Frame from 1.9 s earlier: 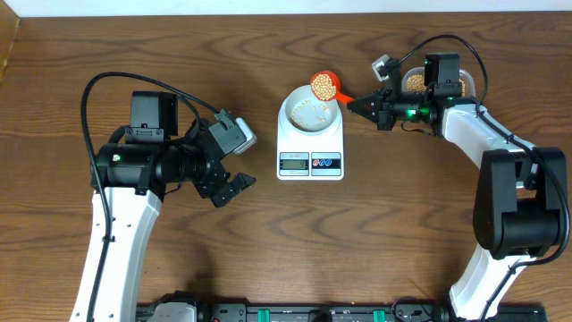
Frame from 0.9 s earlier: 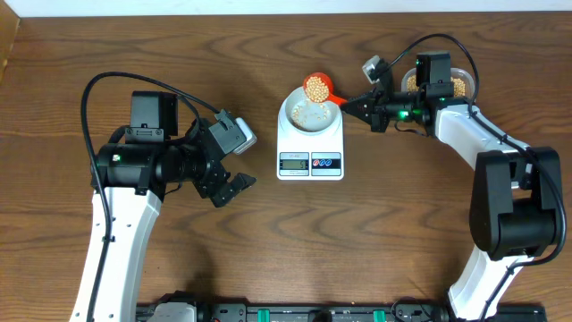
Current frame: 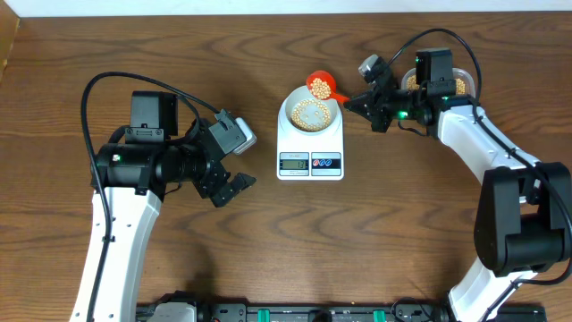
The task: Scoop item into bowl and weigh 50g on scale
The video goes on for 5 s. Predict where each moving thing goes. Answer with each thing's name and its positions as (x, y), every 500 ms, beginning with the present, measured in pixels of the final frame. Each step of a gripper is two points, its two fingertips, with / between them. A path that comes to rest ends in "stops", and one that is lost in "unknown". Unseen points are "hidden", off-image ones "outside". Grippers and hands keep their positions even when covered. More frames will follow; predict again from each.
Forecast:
red plastic scoop: (331, 90) (329, 92) (329, 91) (331, 89) (330, 91) (327, 92) (325, 93) (338, 86) (368, 70) (399, 54) hidden
robot's right gripper: (346, 103)/(346, 103) (344, 105)/(344, 105) (345, 103)/(345, 103) (347, 102)/(347, 102) (347, 104)/(347, 104) (345, 105)/(345, 105) (342, 105)/(342, 105) (343, 103)/(343, 103) (345, 100)/(345, 100) (404, 64)/(404, 64) (443, 89)/(443, 89)

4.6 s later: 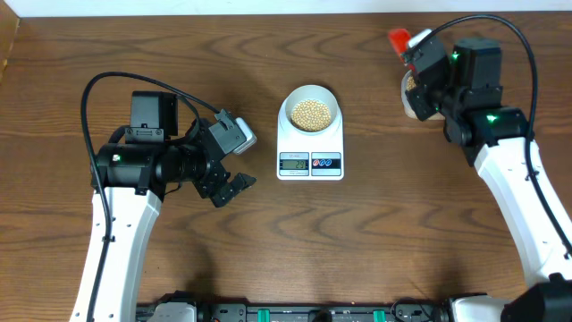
red plastic scoop: (405, 51) hidden hidden hidden hidden hidden (438, 98) (440, 100) (452, 99) (463, 98) (463, 95)
robot's right gripper: (418, 76)/(418, 76) (445, 94)/(445, 94) (451, 105)/(451, 105) (456, 104)/(456, 104) (456, 109)/(456, 109) (438, 112)/(438, 112) (434, 113)/(434, 113) (442, 116)/(442, 116) (459, 114)/(459, 114) (470, 111)/(470, 111) (471, 109)/(471, 109)

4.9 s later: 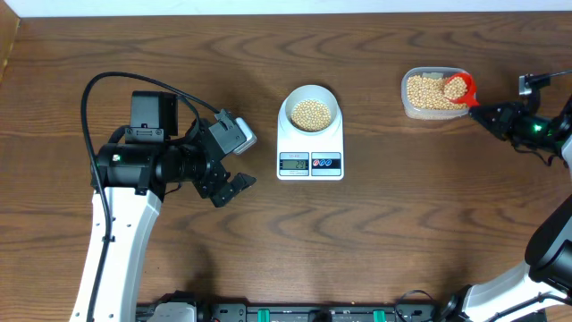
red plastic scoop: (467, 96) (451, 91) (436, 87) (385, 81) (350, 88) (331, 96) (326, 98) (328, 97) (329, 94) stops
robot's right gripper: (472, 110)/(472, 110) (469, 106)/(469, 106) (441, 101)/(441, 101) (394, 94)/(394, 94) (360, 103)/(360, 103) (340, 111)/(340, 111) (340, 111)/(340, 111) (341, 111)/(341, 111) (344, 106)/(344, 106) stops

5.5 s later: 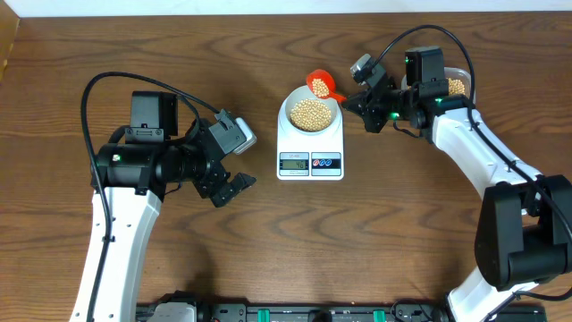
red plastic scoop: (330, 89) (332, 90) (332, 91) (332, 91) (331, 92) (330, 94) (331, 93) (340, 88) (335, 96) (346, 95) (376, 82)
robot's right gripper: (344, 103)/(344, 103) (346, 104)/(346, 104) (346, 105)/(346, 105) (346, 105)/(346, 105) (345, 105)/(345, 105) (346, 106)/(346, 106) (341, 109)/(341, 109) (357, 99)/(357, 99) (343, 116)/(343, 116) (342, 116)/(342, 116) (355, 104)/(355, 104)

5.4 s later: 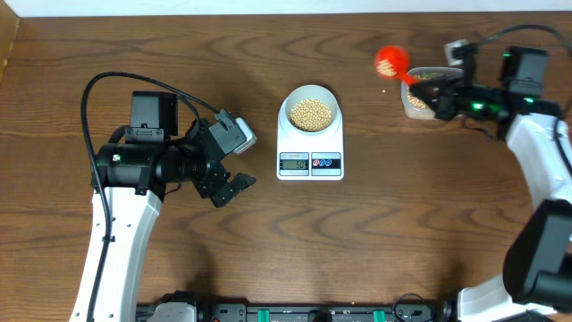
red plastic scoop: (400, 71) (457, 86) (457, 87) hidden (482, 148) (452, 175) (435, 181) (435, 187) (436, 193) stops
robot's right gripper: (414, 87)/(414, 87) (463, 101)/(463, 101) (463, 103)/(463, 103) (465, 124)/(465, 124) (480, 173)/(480, 173) (445, 188)/(445, 188) (426, 184)/(449, 206) (436, 185)/(466, 209) (423, 186)/(449, 208) (418, 178)/(444, 191) (404, 187)/(438, 185)

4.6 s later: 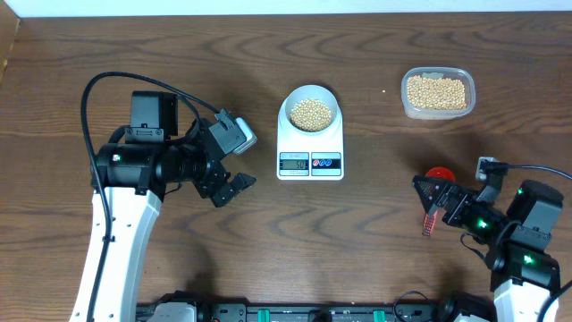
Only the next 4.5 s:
robot's right gripper: (414, 179)/(441, 187) (405, 188)/(442, 185) (410, 194)/(454, 186) (404, 189)/(450, 176) (404, 187)/(451, 174) (406, 186)/(455, 174) (406, 187)/(455, 173) (428, 179)/(480, 177) stops

